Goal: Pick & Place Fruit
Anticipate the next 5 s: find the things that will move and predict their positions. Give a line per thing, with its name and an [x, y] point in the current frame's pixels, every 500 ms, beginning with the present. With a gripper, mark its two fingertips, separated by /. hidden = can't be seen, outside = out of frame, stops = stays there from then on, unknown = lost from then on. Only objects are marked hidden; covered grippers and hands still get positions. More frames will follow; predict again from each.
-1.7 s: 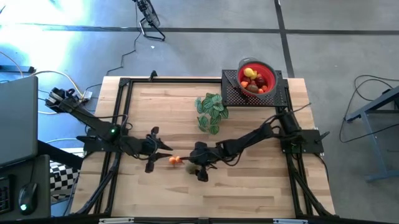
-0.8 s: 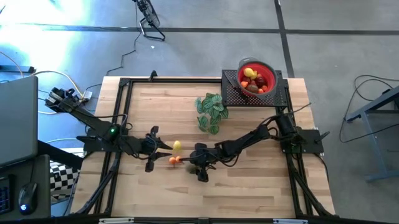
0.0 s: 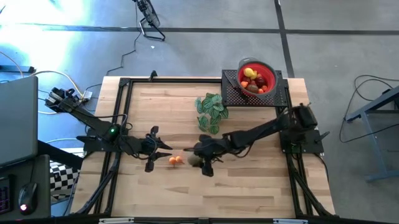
brown kiwi: [195, 161] [206, 132] [223, 104] [237, 86] [245, 83] [251, 83] [253, 84] [257, 85] [262, 85] stops
yellow lemon: hidden [221, 147] [233, 150] [248, 156] [261, 163] [273, 171] [283, 180] [287, 186] stops
robot's right gripper: [192, 166]/[192, 157] [201, 138]/[203, 129] [216, 108]/[222, 100] [229, 89]/[236, 83] [244, 81]/[252, 78] [255, 81]/[265, 80] [254, 82]/[265, 79] [255, 82]/[267, 79] [253, 88]/[258, 85] [238, 103]/[240, 99] [224, 120]/[225, 115]

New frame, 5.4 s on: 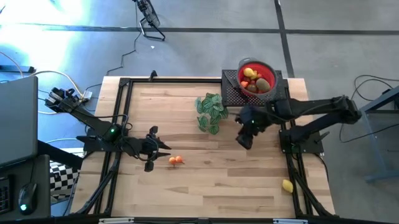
yellow lemon: [287, 186] [287, 186] [287, 186] [287, 186] hidden hidden hidden hidden hidden [214, 195] [207, 204]
robot's right gripper: [235, 139]/[237, 135] [248, 148]/[252, 144] [257, 160]/[263, 156] [272, 179]/[277, 176] [284, 188]/[284, 188] [292, 187]/[292, 187] [293, 184]/[294, 184] [272, 181]/[272, 181] [245, 170]/[245, 170] [232, 166]/[232, 166] [213, 183]/[213, 183]

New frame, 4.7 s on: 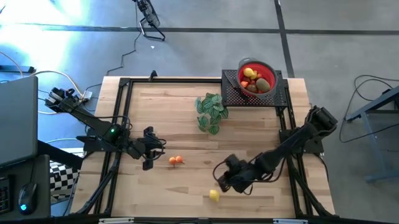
yellow lemon: [214, 195] [202, 210] [203, 212] [199, 207] [196, 207] [194, 208] [193, 208] [193, 208] [194, 206] [195, 203] [196, 198]
robot's left gripper: [165, 148]/[165, 152] [165, 148]/[165, 152] [165, 148]/[165, 153] [165, 149]/[165, 153] [175, 163]/[175, 167] [179, 182]/[178, 187] [179, 182]/[178, 186] [181, 193]/[181, 193] [184, 195]/[184, 195] [190, 191]/[189, 193] [194, 187]/[188, 200]
robot's right gripper: [221, 177]/[221, 177] [213, 185]/[213, 185] [210, 189]/[210, 188] [210, 192]/[210, 192] [206, 180]/[206, 180] [204, 175]/[204, 175] [205, 177]/[205, 177] [206, 178]/[206, 178] [207, 181]/[207, 181] [210, 177]/[210, 177] [210, 176]/[210, 176]

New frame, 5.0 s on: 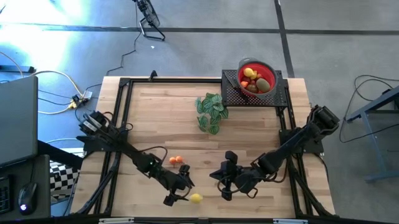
yellow lemon: [196, 198] [196, 190] [196, 189] [196, 187] [195, 186] [200, 176] [208, 147] [206, 135] [203, 136] stops
robot's left gripper: [194, 187]/[188, 200] [198, 185]/[193, 199] [201, 182]/[197, 196] [201, 183]/[198, 195] [200, 184]/[198, 193] [206, 178]/[203, 185] [215, 149]/[211, 154] [215, 130]/[212, 134] [209, 139]/[204, 142] stops
robot's right gripper: [210, 176]/[210, 176] [210, 176]/[210, 176] [210, 175]/[210, 175] [210, 175]/[210, 175] [210, 175]/[210, 175] [214, 185]/[214, 184] [222, 165]/[222, 165] [220, 139]/[220, 139] [213, 141]/[213, 141] [212, 148]/[212, 139] [205, 146]/[206, 129]

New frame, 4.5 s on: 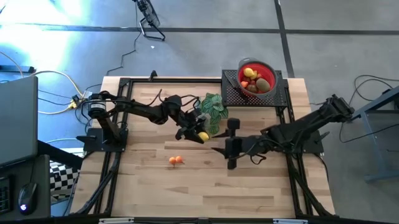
yellow lemon: [203, 137] [203, 137] [203, 137] [203, 138] [203, 138] [204, 139] [207, 134] [223, 107] [239, 81] [249, 73] [252, 76]
robot's left gripper: [209, 139]/[204, 143] [210, 138]/[205, 142] [210, 138]/[205, 142] [210, 138]/[206, 142] [210, 138]/[206, 142] [213, 132]/[208, 137] [208, 105]/[202, 109] [205, 97]/[198, 102] [198, 96]/[194, 100] [195, 96]/[191, 99] [195, 96]/[191, 99]
robot's right gripper: [212, 148]/[212, 139] [205, 146]/[206, 129] [200, 147]/[199, 131] [199, 144]/[199, 133] [199, 144]/[199, 134] [200, 144]/[199, 134] [201, 141]/[201, 132] [213, 112]/[216, 103] [234, 85]/[240, 78] [248, 73]/[255, 69] [247, 73]/[260, 65]

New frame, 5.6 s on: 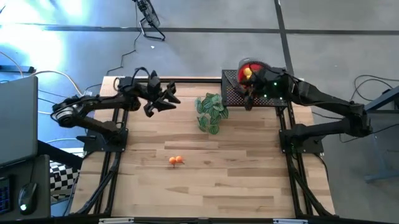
robot's left gripper: [181, 102]/[177, 106] [175, 111]/[172, 115] [175, 126]/[175, 131] [173, 133]/[174, 138] [174, 142]/[176, 147] [174, 149]/[174, 154] [170, 146]/[171, 153] [169, 144]/[171, 156] [171, 148]/[173, 159] [171, 151]/[173, 162] [175, 158]/[177, 169]
robot's right gripper: [234, 89]/[238, 83] [222, 105]/[223, 101] [217, 111]/[217, 109] [216, 115]/[216, 113] [216, 118]/[216, 117] stops

